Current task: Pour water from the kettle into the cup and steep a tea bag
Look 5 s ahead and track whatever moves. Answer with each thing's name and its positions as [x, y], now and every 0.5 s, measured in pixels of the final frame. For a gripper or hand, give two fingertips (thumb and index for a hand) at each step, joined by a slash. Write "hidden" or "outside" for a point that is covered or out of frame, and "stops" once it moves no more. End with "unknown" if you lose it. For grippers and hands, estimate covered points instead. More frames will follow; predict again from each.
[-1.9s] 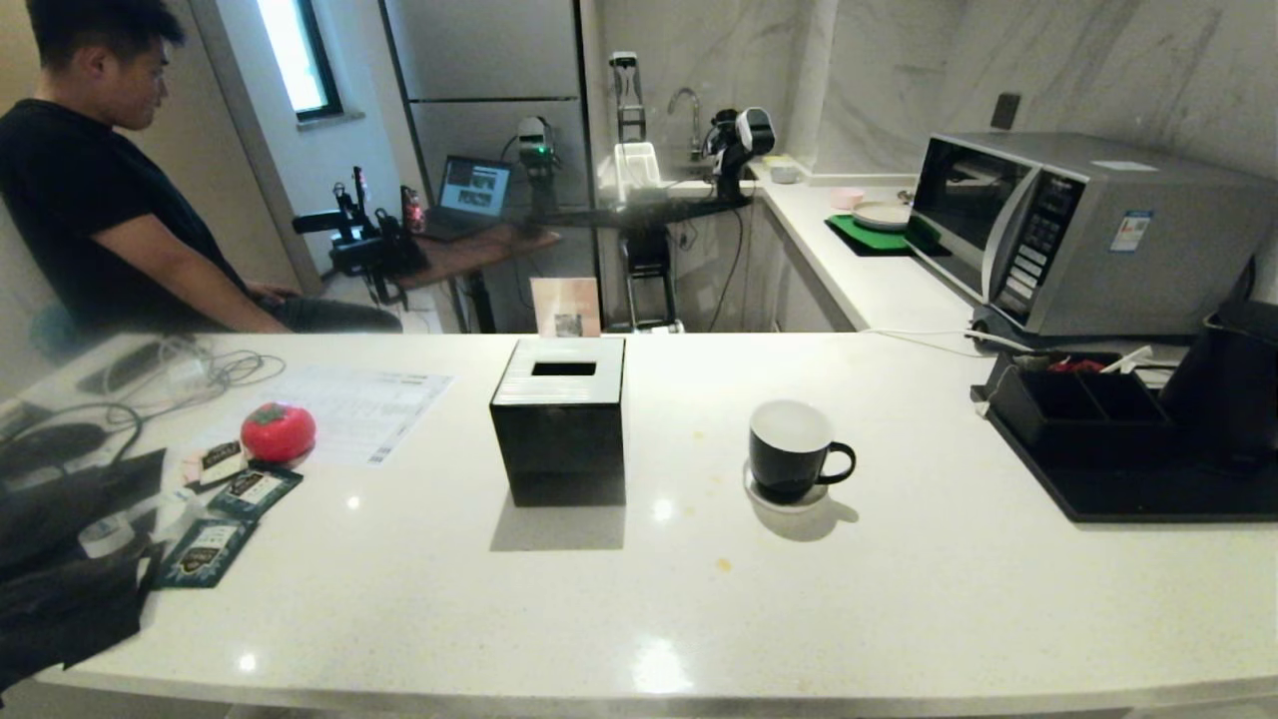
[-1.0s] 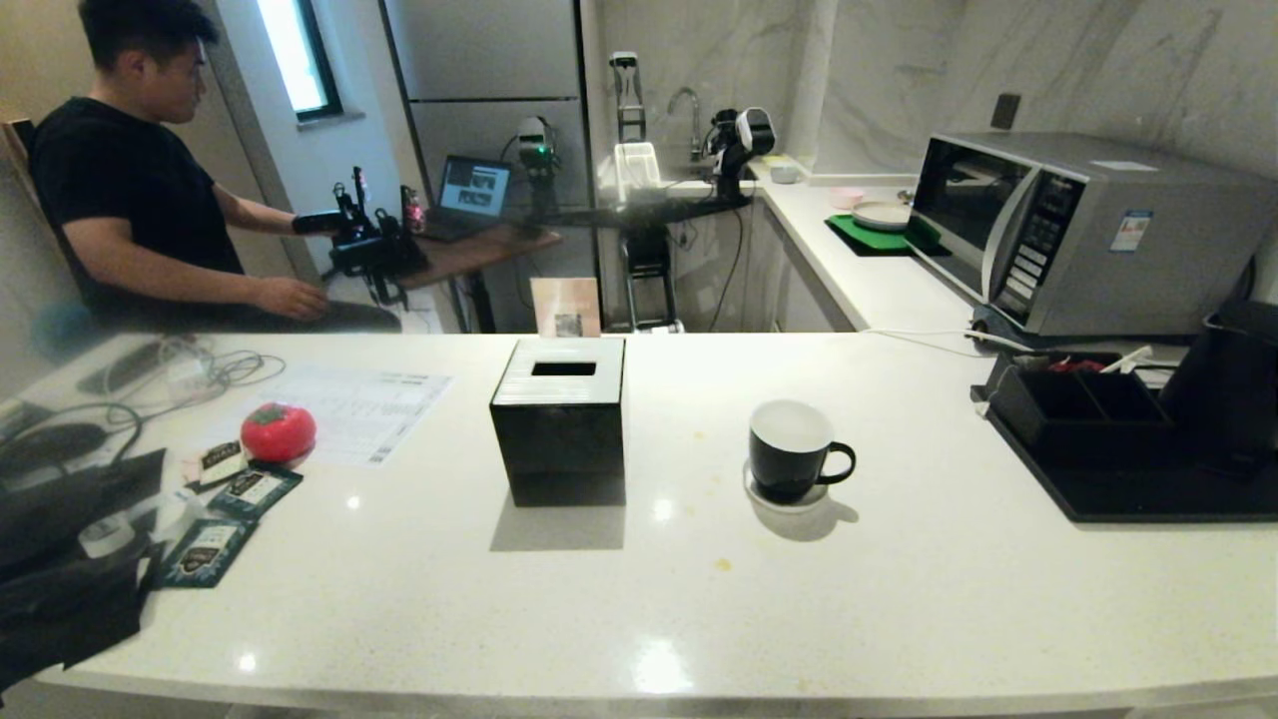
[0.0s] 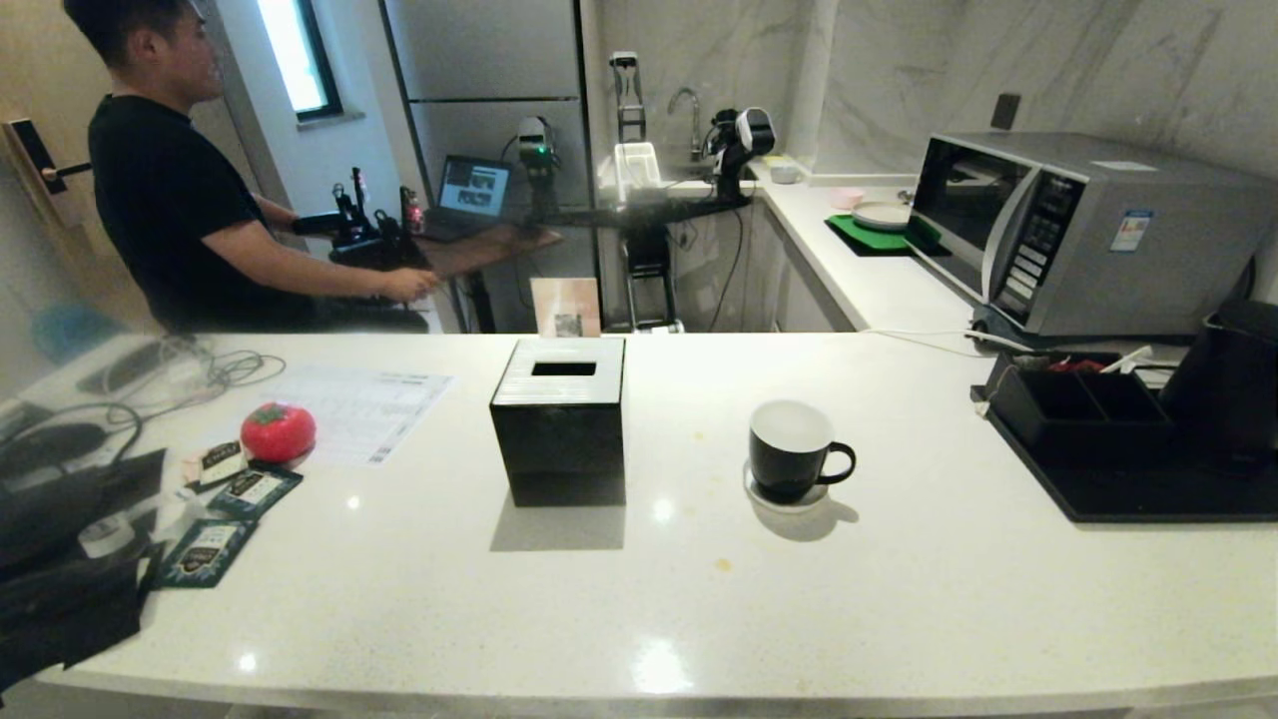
black electric kettle: [1234, 387] [1234, 387] [1234, 387] [1199, 387] [1164, 386] [1133, 385] [1114, 385] [1095, 384] [1084, 383] stops
black tray with organizer: [1138, 447] [1138, 447] [1138, 447] [1100, 449] [1063, 450] [1029, 451] [1009, 451] [990, 451] [978, 451] stops
human hand on the right: [425, 274]/[439, 282] [420, 274]/[434, 282] [425, 274]/[439, 282] [398, 247]/[414, 254] [371, 219]/[388, 226] [348, 197]/[366, 203] [341, 196]/[358, 202] [334, 195]/[350, 201] [326, 185]/[342, 188] [319, 164]/[332, 159] [322, 138]/[332, 128]
human hand on the left: [296, 214]/[310, 224] [296, 214]/[310, 224] [296, 216]/[310, 224] [279, 216]/[293, 224] [263, 216]/[277, 224] [248, 215]/[262, 223] [242, 214]/[256, 222] stops

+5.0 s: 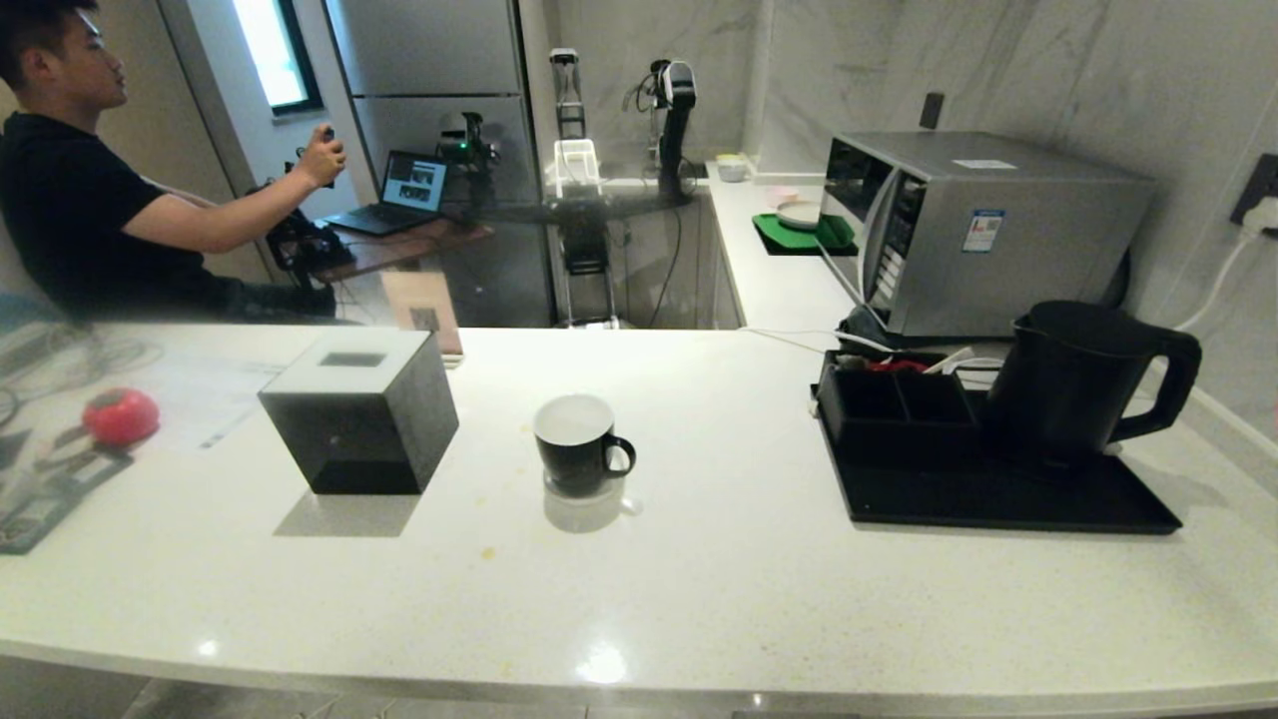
human hand on the right: [322, 138]/[332, 128] [344, 138]/[358, 129] [375, 156]/[391, 146] [394, 166]/[410, 158] [407, 170]/[423, 162] [415, 176]/[432, 168] [419, 176]/[437, 168] [422, 177]/[440, 169] [423, 176]/[441, 168] [416, 170]/[432, 160] [396, 165]/[412, 155]
robot's right gripper: outside outside [1256, 522]/[1259, 523] [1246, 472]/[1250, 473] [1226, 451]/[1257, 459] [1194, 412]/outside [1173, 387]/[1276, 413] [1158, 373]/[1264, 399] [1159, 350]/[1266, 376] [1153, 349]/[1259, 374] [1159, 340]/[1264, 365]

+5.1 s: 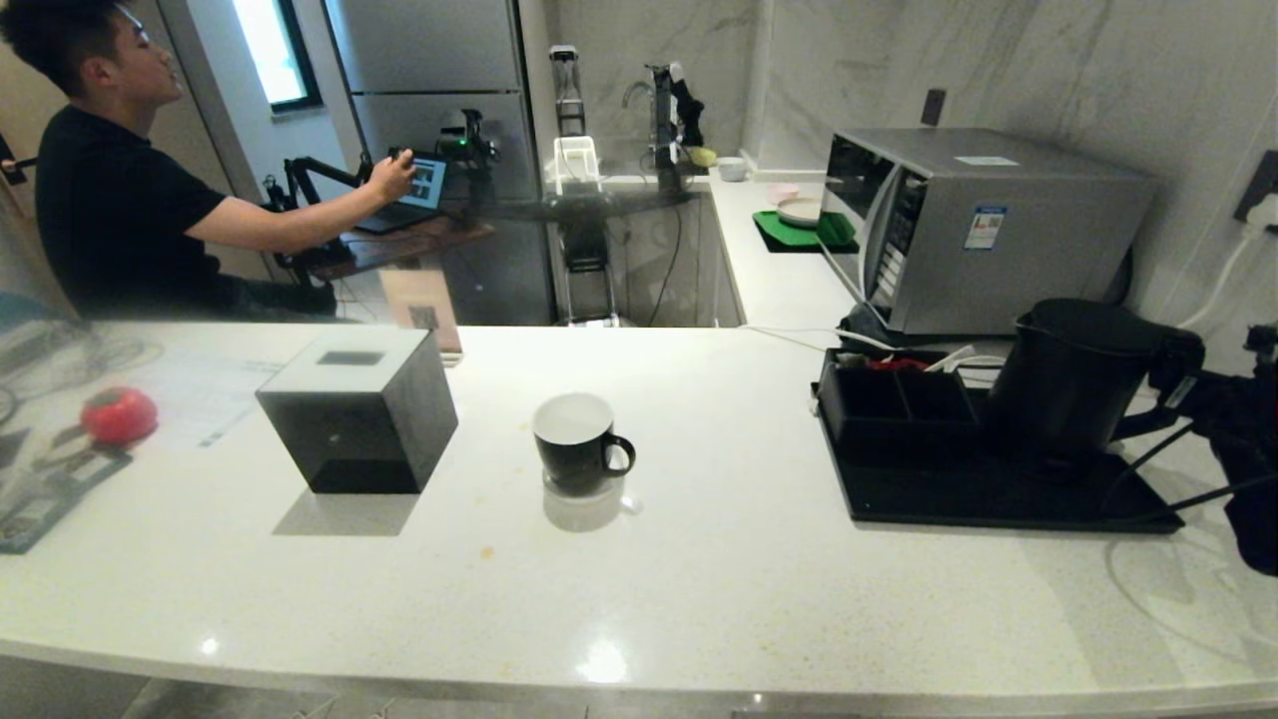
black electric kettle: [1084, 383] [1084, 383] [1088, 382] [1097, 380] [1104, 376] [1107, 373] [1110, 370] [1120, 359] [1130, 355] [1140, 353] [1144, 340]
human hand on the right: [393, 164]/[409, 154] [391, 170]/[406, 160] [395, 173]/[409, 163] [406, 180]/[421, 170] [421, 188]/[437, 178] [431, 188]/[447, 179] [438, 188]/[453, 180] [435, 186]/[449, 177] [409, 175]/[425, 165] [363, 155]/[377, 146] [359, 148]/[375, 141]
robot's right gripper: [1159, 339]/[1265, 364] [1159, 332]/[1264, 357] [1158, 330]/[1262, 354] [1185, 337]/[1235, 349] [1195, 339]/[1226, 346] [1202, 330]/[1233, 338] [1213, 327]/[1244, 335] [1236, 314]/[1269, 323] [1256, 304]/outside [1266, 296]/outside [1264, 278]/outside

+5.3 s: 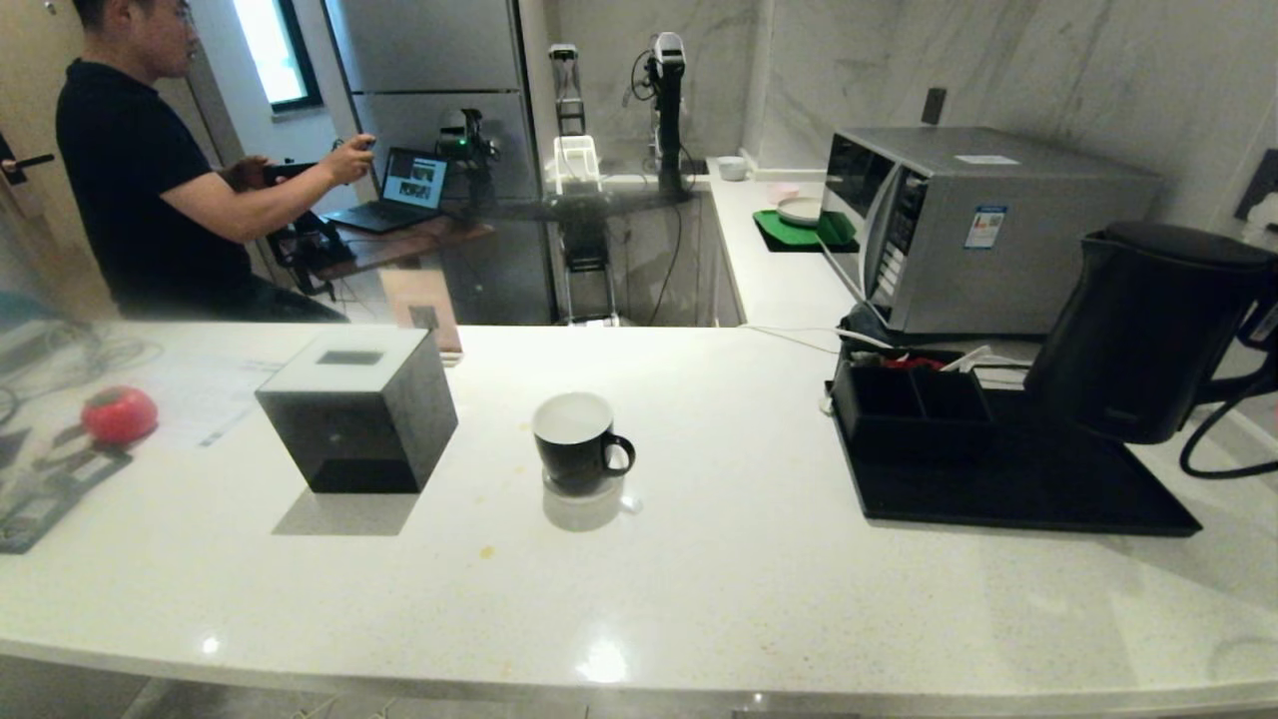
black electric kettle: [1146, 332] [1131, 330] [1126, 343] [1122, 364] [1113, 388] [1117, 412] [1124, 418] [1120, 426] [1112, 427] [1107, 417] [1105, 417]
black tray with organizer: [998, 451] [998, 451] [998, 451] [998, 451] [998, 451] [998, 451] [998, 451] [998, 451] [1007, 451] [1030, 450] [1089, 446]
human hand on the right: [355, 144]/[373, 138] [366, 156]/[385, 152] [382, 171]/[403, 168] [394, 182]/[415, 182] [397, 189]/[417, 191] [397, 190]/[417, 192] [399, 191]/[419, 195] [402, 192]/[421, 196] [410, 190]/[430, 193] [428, 185]/[448, 187] [454, 173]/[473, 174]
human hand on the left: [258, 160]/[270, 168] [287, 150]/[301, 162] [305, 148]/[319, 161] [313, 152]/[327, 165] [316, 154]/[329, 166] [316, 154]/[329, 166] [317, 154]/[331, 166] [320, 154]/[334, 166] [327, 154]/[341, 166] [341, 154]/[355, 166] [364, 150]/[378, 162]
robot's right gripper: [1276, 270]/outside [1276, 244]/outside outside outside [1274, 280]/outside outside outside outside [1265, 318]/outside [1256, 317]/outside [1252, 317]/outside

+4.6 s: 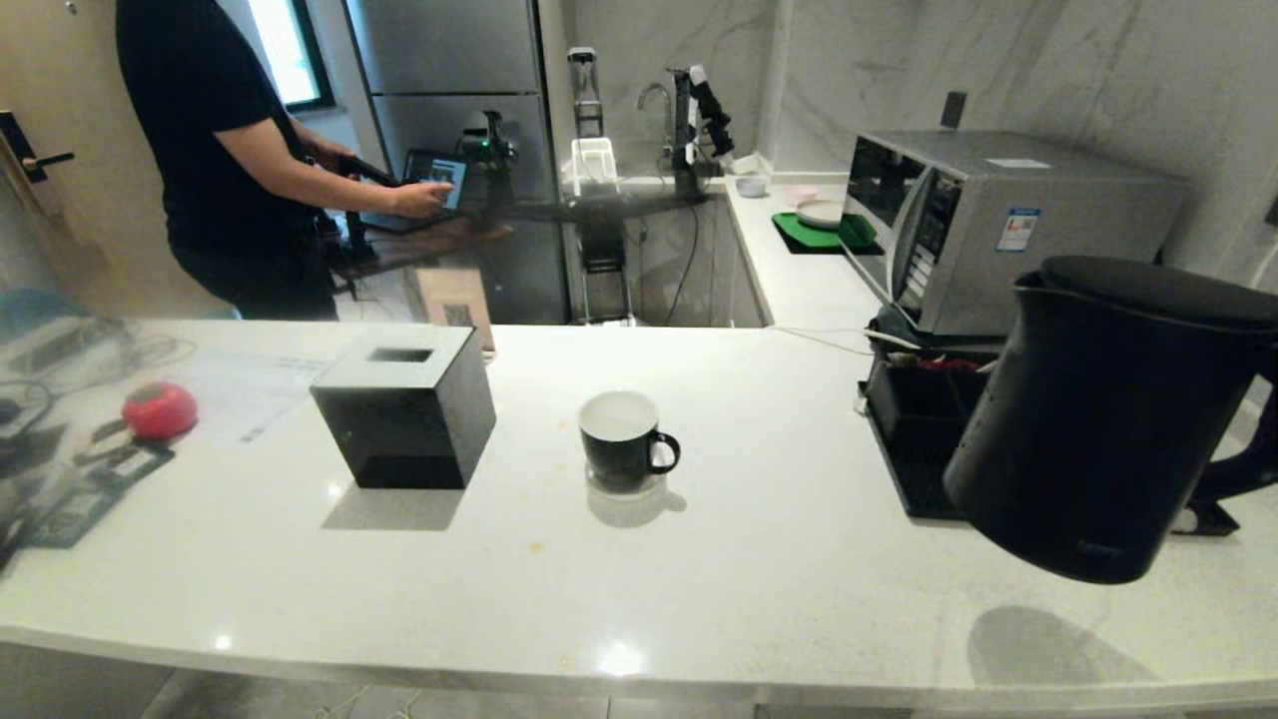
black electric kettle: [1106, 415] [1104, 418] [1100, 421] [1108, 388] [1109, 375] [1107, 372] [1098, 366] [1084, 355] [1050, 350] [993, 355] [955, 363]
black tray with organizer: [1034, 449] [1101, 445] [1148, 441] [1135, 435] stops
human hand on the right: [431, 184]/[451, 186] [459, 172]/[479, 172] [491, 176]/[509, 176] [499, 189]/[518, 188] [503, 197]/[523, 196] [507, 203]/[527, 202] [510, 204]/[530, 203] [507, 195]/[527, 193] [492, 175]/[512, 171] [468, 152]/[488, 146] [455, 156]/[475, 156]
human hand on the left: [343, 154]/[357, 166] [367, 150]/[381, 162] outside [427, 162]/[443, 172] [431, 162]/[447, 172] [436, 162]/[452, 174] [440, 163]/[456, 175] [434, 159]/[450, 171] [415, 153]/[430, 165] [388, 149]/[402, 161] [371, 148]/[385, 158]
robot's right gripper: [1255, 315]/outside [1252, 317]/outside [1248, 316]/outside [1255, 290]/outside [1256, 271]/outside [1245, 263]/outside [1235, 260]/[1276, 267] [1196, 241]/[1236, 244] [1142, 252]/[1180, 251] [1074, 248]/[1108, 243] [1016, 259]/[1047, 250]

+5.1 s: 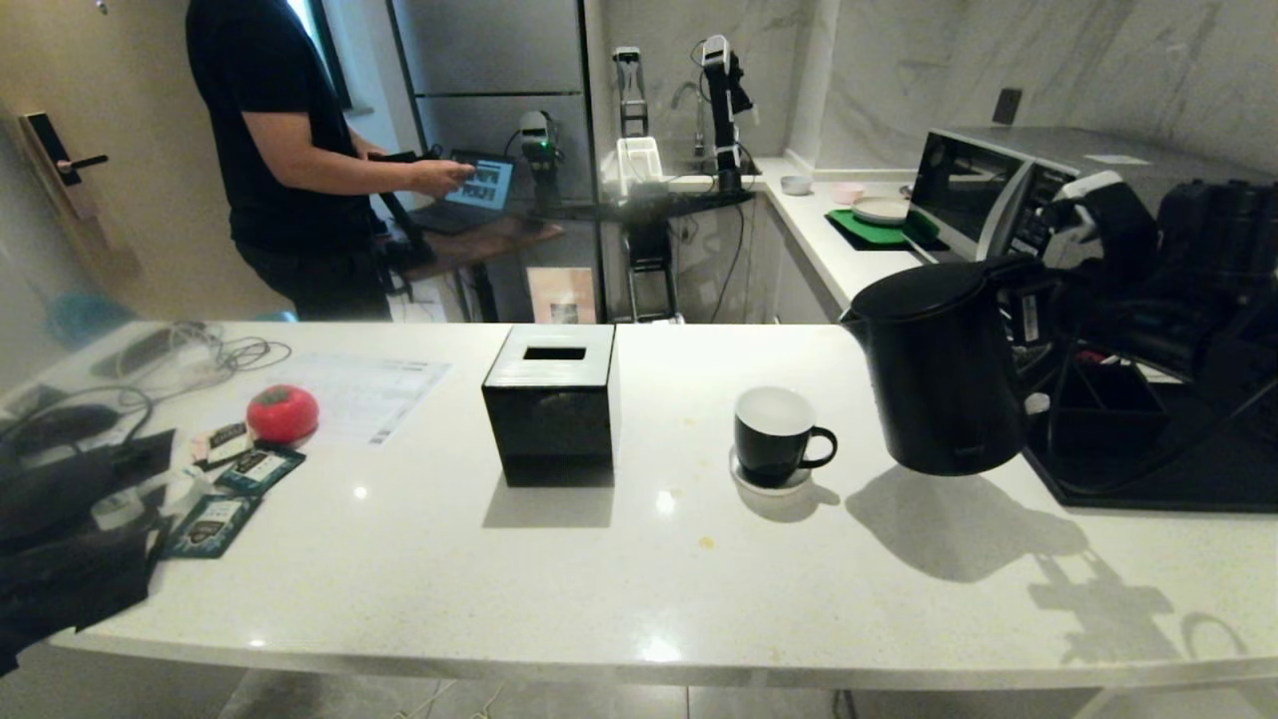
black electric kettle: [949, 365] [940, 371] [931, 364] [929, 357] [919, 352] [902, 353] [899, 354] [897, 354] [894, 357] [891, 362] [887, 367]
human hand on the right: [453, 164]/[473, 168] [430, 182]/[449, 191] [411, 201]/[429, 212] [398, 218]/[415, 230] [398, 231]/[415, 242] [407, 245]/[425, 255] [420, 257]/[439, 276] [440, 260]/[459, 279] [446, 261]/[465, 279] stops
human hand on the left: [369, 148]/[383, 158] [376, 153]/[394, 160] [382, 162]/[405, 163] [384, 167]/[411, 172] [381, 173]/[409, 182] [380, 179]/[407, 189] [379, 184]/[409, 194] stops
robot's right gripper: [1007, 263]/[1038, 254] [991, 265]/[1020, 254] [972, 254]/[1000, 240] [964, 249]/[991, 230] [938, 241]/[963, 221] [927, 240]/[951, 220] [924, 240]/[946, 220] [923, 241]/[945, 220] [922, 245]/[944, 225] [910, 250]/[930, 229] [911, 253]/[931, 232]

